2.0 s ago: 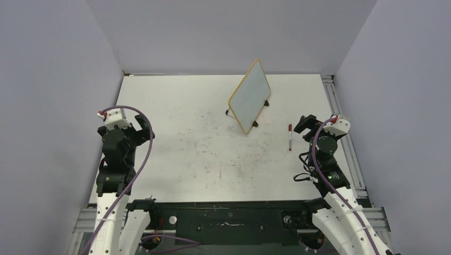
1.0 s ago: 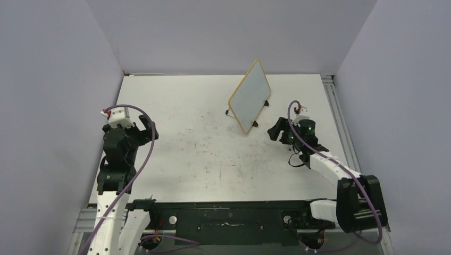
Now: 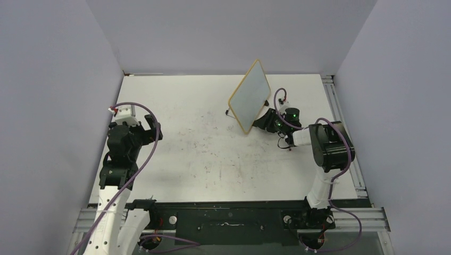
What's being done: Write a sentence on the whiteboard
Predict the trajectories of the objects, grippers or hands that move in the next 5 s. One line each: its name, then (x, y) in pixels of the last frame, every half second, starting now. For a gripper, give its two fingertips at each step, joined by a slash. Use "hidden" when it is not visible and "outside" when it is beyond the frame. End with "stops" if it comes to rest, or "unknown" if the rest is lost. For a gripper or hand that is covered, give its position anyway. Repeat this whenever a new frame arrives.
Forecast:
yellow-framed whiteboard: (249, 97) (249, 97) (248, 98) (246, 101) (246, 102) (246, 103) (245, 106) (239, 110) (233, 115) stops
robot's right gripper: (254, 122)/(259, 124) (252, 121)/(257, 122) (248, 124)/(252, 125) (240, 129)/(245, 129) (237, 132)/(244, 131) (238, 132)/(242, 131) (236, 134)/(239, 133) (228, 141)/(231, 140) (219, 147)/(229, 143) (222, 141)/(239, 135) (260, 128)/(278, 129)

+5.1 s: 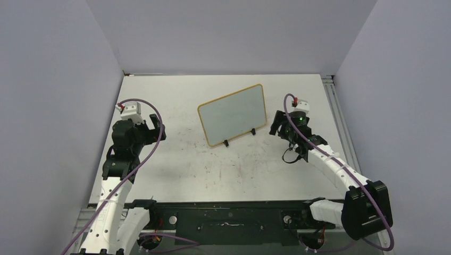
white marker: (290, 138) (290, 138) (290, 138) (290, 138) (290, 138) (287, 134) (285, 131) (258, 140) (234, 157) (231, 174) (229, 180)
red marker cap: hidden hidden hidden hidden hidden hidden (284, 118) (253, 129) (223, 147) (219, 164) hidden
robot's left gripper: (141, 129)/(163, 125) (141, 129)/(163, 125) (141, 129)/(163, 125) (141, 129)/(163, 125) (141, 129)/(163, 125) (141, 129)/(164, 125) (151, 128)/(172, 127) (183, 131)/(200, 146) (206, 150)/(217, 171) (209, 160)/(217, 184) (213, 170)/(216, 181)
robot's right gripper: (272, 127)/(289, 130) (287, 137)/(300, 142) (288, 142)/(298, 145) (289, 143)/(297, 145) (288, 143)/(293, 144) (289, 143)/(292, 143) (286, 138)/(289, 139) (262, 134)/(265, 133) (236, 165)/(238, 163) (235, 180)/(236, 179) (233, 183)/(234, 181)

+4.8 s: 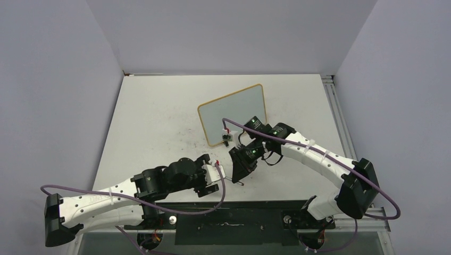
white marker: (230, 179) (228, 178) (225, 171) (223, 165) (221, 164) (221, 165) (222, 166) (222, 166) (226, 144) (221, 135) (219, 137)
red marker cap: hidden hidden hidden hidden hidden hidden hidden hidden (216, 139) (209, 133) (206, 135)
robot's left gripper: (212, 167)/(217, 184) (215, 177)/(216, 181) (214, 176)/(215, 178) (210, 167)/(211, 169) (212, 170)/(213, 172) (212, 171)/(213, 173) (212, 172)/(213, 174) (210, 167)/(214, 179) (197, 136)/(211, 150) (204, 129)/(208, 136) (204, 129)/(204, 131)
robot's right gripper: (233, 182)/(234, 180) (232, 181)/(233, 180) (232, 168)/(237, 164) (230, 163)/(238, 154) (222, 167)/(228, 160) (219, 170)/(223, 166) (220, 172)/(222, 169) (220, 170)/(221, 168) (231, 145)/(232, 144) (225, 139)/(225, 137) (222, 139)/(222, 137)

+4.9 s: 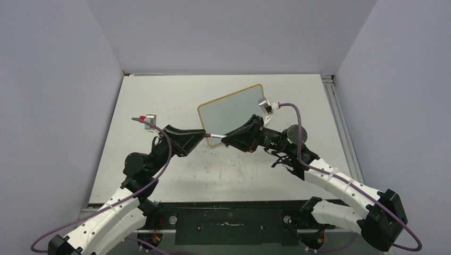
white marker: (219, 137) (219, 137) (219, 137) (218, 140) (217, 142) (218, 137) (230, 129) (245, 126) (251, 129) stops
red marker cap: (206, 135) (205, 134) (204, 134) (203, 138) (202, 140) (191, 131) (182, 131) (188, 152) (196, 165) (202, 167) (204, 166)
robot's left gripper: (204, 129)/(205, 132) (204, 127)/(204, 128) (203, 127)/(203, 127) (202, 130)/(201, 130) (201, 132)/(200, 132) (187, 123)/(186, 123) (178, 123)/(178, 122) (186, 149)/(188, 148) (199, 161)/(201, 160) (199, 165)/(203, 164) (189, 162)/(206, 158)
robot's right gripper: (222, 139)/(222, 137) (221, 139)/(221, 137) (221, 139)/(221, 137) (220, 141)/(220, 139) (219, 143)/(220, 141) (224, 140)/(225, 137) (232, 136)/(233, 134) (251, 129)/(254, 127) (254, 132)/(257, 130) (254, 136)/(257, 134) (253, 136)/(255, 134)

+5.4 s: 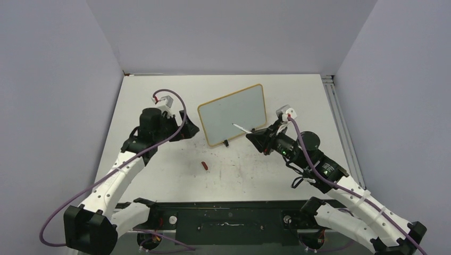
white marker: (245, 130) (232, 126) (221, 123) (219, 121) (216, 119) (217, 117) (218, 117) (217, 118) (217, 122) stops
robot's left gripper: (181, 131)/(198, 129) (192, 115)/(203, 114) (197, 114)/(203, 114) (202, 116)/(204, 116) stops
robot's right gripper: (247, 134)/(249, 132) (231, 131)/(233, 129) (221, 125)/(223, 124) (216, 121)/(219, 120) (216, 121)/(218, 120) (217, 119)/(219, 118) (217, 118)/(220, 117) (216, 120)/(219, 118) (217, 121)/(219, 120) (219, 127)/(221, 126) (220, 124)/(222, 123)

